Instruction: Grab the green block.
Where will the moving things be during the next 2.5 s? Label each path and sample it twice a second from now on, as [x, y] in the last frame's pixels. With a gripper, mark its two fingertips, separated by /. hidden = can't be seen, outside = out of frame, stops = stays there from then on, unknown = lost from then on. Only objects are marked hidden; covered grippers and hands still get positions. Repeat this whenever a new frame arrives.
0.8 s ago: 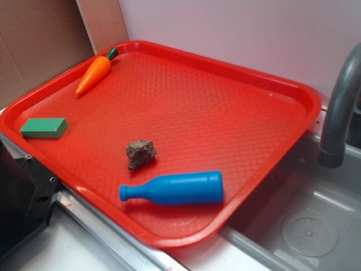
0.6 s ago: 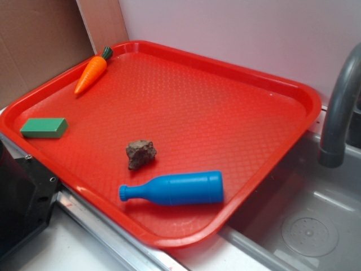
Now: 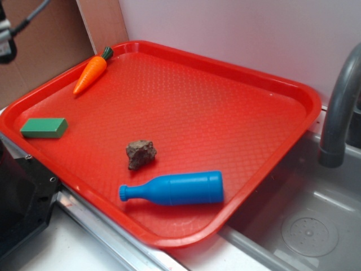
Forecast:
green block: [44, 128] [44, 128] [44, 127] [44, 124] [43, 94] [49, 32]
robot's right gripper: outside/[11, 46] [43, 94]/[38, 116] [59, 110]/[55, 134] [63, 115]/[61, 133] [57, 100]/[59, 115] [69, 15]/[84, 26]

